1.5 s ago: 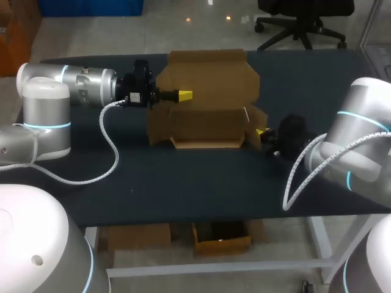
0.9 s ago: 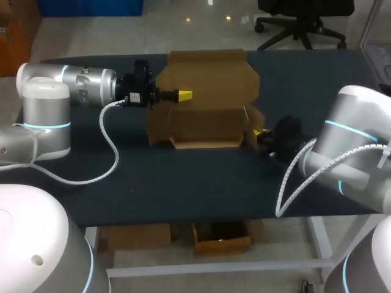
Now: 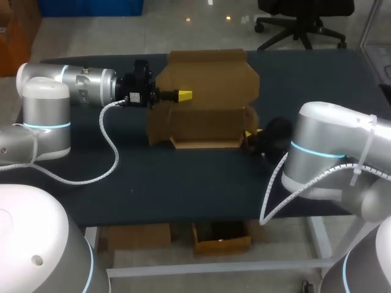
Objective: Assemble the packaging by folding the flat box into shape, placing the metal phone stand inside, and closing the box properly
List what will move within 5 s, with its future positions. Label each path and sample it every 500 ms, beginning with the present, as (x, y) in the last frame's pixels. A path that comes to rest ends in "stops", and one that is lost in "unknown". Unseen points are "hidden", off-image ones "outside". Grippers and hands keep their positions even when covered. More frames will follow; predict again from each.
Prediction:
robot's left gripper: (187, 93) (187, 93) (187, 93) (187, 93) (187, 93) (187, 93) (187, 93) (188, 97) (188, 100) stops
robot's right gripper: (254, 134) (247, 134) (244, 136) (256, 146) (264, 150) (278, 146) (285, 144) (288, 147) (287, 146) (286, 146) (283, 142)

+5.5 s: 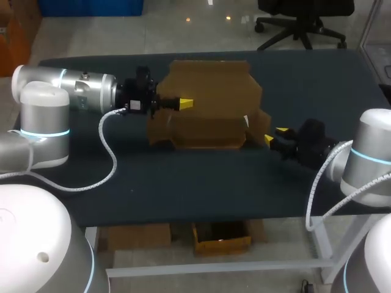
robot's right gripper: (276, 135) (270, 132) (263, 130) (260, 133) (255, 133) (251, 135) (251, 138) (259, 140) (256, 132) (251, 128) (250, 131)

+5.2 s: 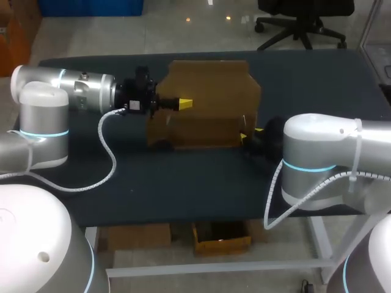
robot's right gripper: (252, 135) (246, 135) (246, 137) (245, 141) (245, 145) (240, 145) (243, 152) (251, 156) (264, 149) (267, 143) (269, 139)

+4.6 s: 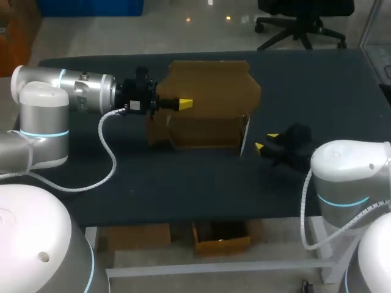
robot's right gripper: (267, 142) (269, 139) (269, 138) (262, 137) (261, 135) (257, 131) (253, 127) (248, 129) (247, 130) stops

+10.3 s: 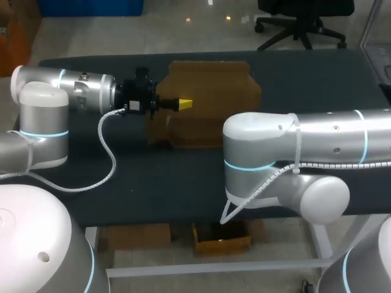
brown cardboard box: (205, 106) (205, 106) (204, 111) (206, 114) (211, 114) (215, 118) (219, 110) (221, 104) (224, 96) (225, 89) (222, 84)
robot's left gripper: (187, 102) (187, 102) (186, 100) (175, 91) (166, 89) (158, 94) (142, 101) (134, 104) (134, 103) (135, 106) (134, 108)
robot's right gripper: (243, 129) (243, 128) (242, 128) (243, 130) (250, 126) (248, 116) (245, 112) (245, 108) (246, 107) (255, 109) (255, 111)

